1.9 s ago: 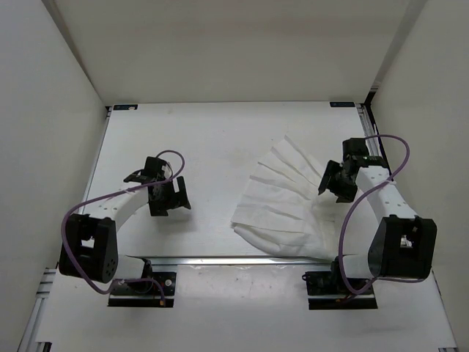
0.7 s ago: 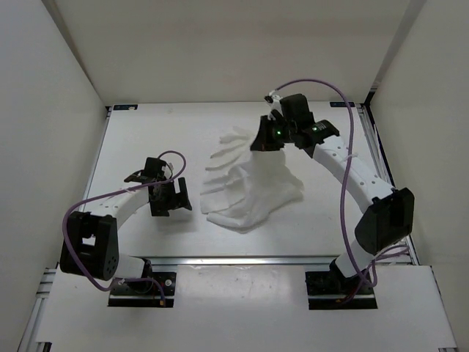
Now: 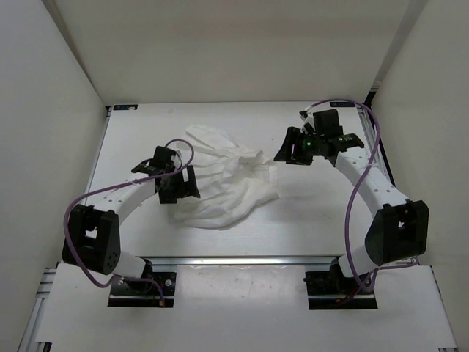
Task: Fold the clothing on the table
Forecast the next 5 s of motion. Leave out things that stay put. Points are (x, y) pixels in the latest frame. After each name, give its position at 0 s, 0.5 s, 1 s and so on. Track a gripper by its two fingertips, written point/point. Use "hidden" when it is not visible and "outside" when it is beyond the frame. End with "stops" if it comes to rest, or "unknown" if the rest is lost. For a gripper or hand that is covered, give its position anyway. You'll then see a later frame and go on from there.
white pleated skirt: (221, 179) (218, 180) (218, 180) (218, 180) (218, 180) (220, 185) (222, 193) (219, 198) (203, 139) (236, 189) (240, 208)
robot's left gripper: (178, 201)/(199, 196) (209, 170)/(223, 173) (220, 177)/(231, 183) (223, 177)/(232, 181) (221, 181)/(229, 185) (232, 164)/(232, 164) (220, 123)/(220, 123) (193, 172)/(193, 172) (211, 94)/(211, 94) (210, 205)/(212, 204) (196, 202)/(200, 200)
robot's right gripper: (275, 159)/(285, 161) (273, 162)/(283, 165) (274, 163)/(283, 166) (274, 164)/(283, 167) (272, 164)/(281, 167) (272, 166)/(281, 169) (272, 165)/(280, 169) (273, 164)/(282, 168) (279, 163)/(288, 167) (288, 169)/(296, 174) (280, 174)/(290, 178)

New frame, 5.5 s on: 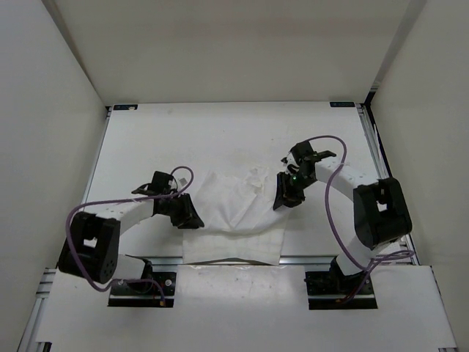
white pleated skirt: (237, 217) (243, 196) (244, 192) (244, 187) (247, 186) (253, 186) (258, 187) (259, 187) (249, 173) (248, 168) (267, 210)
robot's left gripper: (199, 226)/(203, 224) (207, 196)/(207, 196) (201, 172)/(211, 164) (170, 180)/(183, 174) (179, 188)/(188, 185) (191, 194)/(191, 194) (196, 198)/(196, 198) (197, 199)/(197, 199) (197, 195)/(197, 195) (202, 157)/(202, 157) (209, 187)/(209, 187)
robot's right gripper: (274, 209)/(280, 210) (273, 188)/(281, 191) (267, 198)/(276, 198) (262, 220)/(273, 222) (277, 195)/(287, 201) (262, 228)/(271, 235) (265, 233)/(270, 238) (272, 230)/(274, 232) (276, 197)/(276, 197) (295, 165)/(295, 165) (301, 190)/(301, 190)

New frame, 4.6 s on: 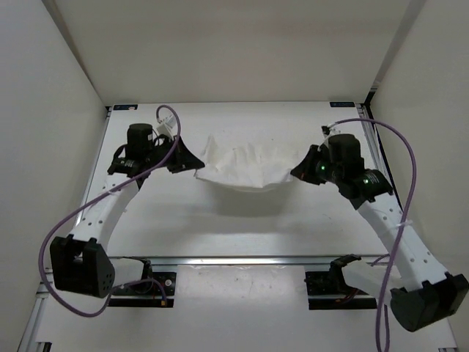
white pleated skirt: (248, 167) (269, 215) (273, 165) (253, 116) (251, 177) (249, 195) (254, 179) (252, 165) (243, 200) (238, 192) (234, 185)
robot's left gripper: (204, 164)/(204, 164) (208, 189)/(208, 189) (221, 109)/(221, 109) (200, 131)/(200, 131) (206, 215)/(206, 215) (194, 209)/(194, 209) (201, 180)/(201, 180) (201, 164)/(201, 164) (196, 184)/(196, 184) (197, 179)/(197, 179) (188, 168)/(197, 151)
robot's right gripper: (292, 172)/(292, 172) (302, 189)/(302, 189) (319, 113)/(319, 113) (299, 147)/(299, 147) (296, 217)/(296, 217) (296, 223)/(296, 223) (298, 197)/(298, 197) (298, 191)/(298, 191) (296, 202)/(296, 202) (291, 190)/(291, 190) (291, 161)/(295, 164)

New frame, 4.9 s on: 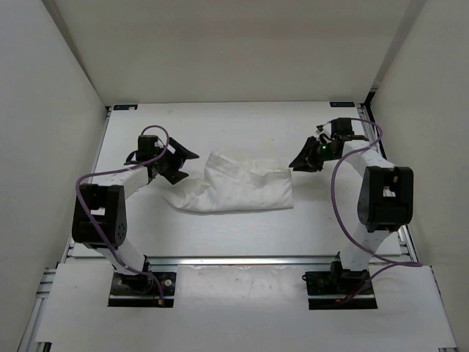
white pleated skirt: (234, 185) (234, 185) (234, 185) (234, 185) (235, 184) (237, 180) (227, 191) (207, 215) stops
robot's left gripper: (188, 173)/(198, 156) (191, 174)/(202, 165) (198, 188)/(208, 183) (193, 180)/(205, 177) (200, 191)/(206, 190) (207, 175)/(207, 175) (196, 195)/(196, 195) (176, 212)/(192, 204) (163, 191)/(175, 189) (162, 201)/(172, 198) (168, 200)/(175, 198)
robot's right gripper: (290, 166)/(293, 169) (285, 153)/(291, 155) (284, 181)/(291, 183) (285, 180)/(291, 182) (285, 182)/(291, 184) (286, 184)/(292, 186) (285, 186)/(290, 188) (275, 180)/(281, 182) (273, 179)/(279, 179) (279, 178)/(285, 178) (279, 176)/(286, 176)

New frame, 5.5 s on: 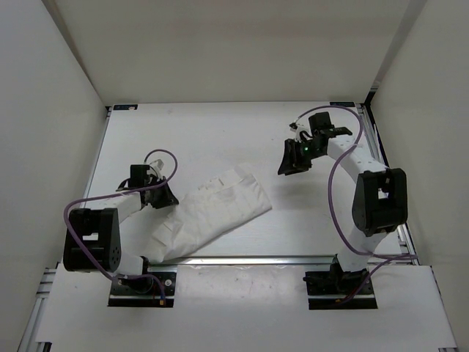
white pleated skirt: (208, 214) (208, 215) (208, 215) (207, 216) (207, 216) (212, 203) (222, 197) (233, 192) (238, 190) (236, 188) (232, 182)
robot's left gripper: (177, 202)/(177, 202) (178, 204)/(178, 204) (176, 206)/(176, 206) (174, 206)/(174, 206) (174, 206)/(174, 206) (180, 190)/(180, 190) (204, 109)/(204, 109) (200, 173)/(200, 173) (188, 199)/(188, 199) (186, 181)/(186, 181) (188, 175)/(188, 175)
robot's right gripper: (278, 173)/(284, 174) (262, 174)/(267, 174) (251, 176)/(256, 175) (247, 177)/(251, 177) (248, 181)/(251, 181) (254, 173)/(254, 173) (284, 137)/(284, 137) (280, 172)/(280, 172) (281, 191)/(281, 191) (276, 171)/(276, 171) (274, 163)/(274, 163)

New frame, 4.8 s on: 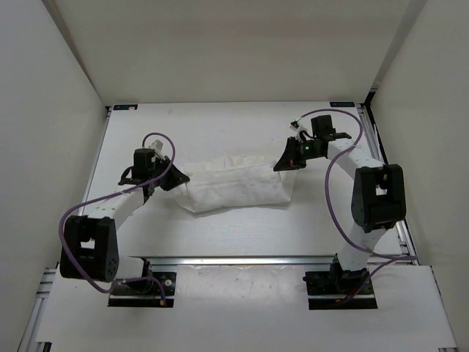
white pleated skirt: (233, 183) (228, 175) (226, 171) (227, 170) (229, 171) (228, 173) (225, 179) (225, 194) (228, 199) stops
robot's left gripper: (187, 179)/(187, 179) (187, 161)/(188, 161) (167, 151)/(182, 138) (192, 178)/(203, 168) (204, 172)/(204, 172) (198, 187)/(198, 187) (193, 192)/(193, 192) (194, 191)/(194, 191) stops
robot's right gripper: (275, 169)/(275, 169) (272, 154)/(272, 154) (281, 145)/(289, 147) (287, 172)/(297, 176) (277, 161)/(286, 164) (270, 147)/(276, 149) (266, 158)/(266, 158) (271, 197)/(271, 197) (273, 183)/(278, 184) (264, 199)/(268, 201) (263, 191)/(263, 191)

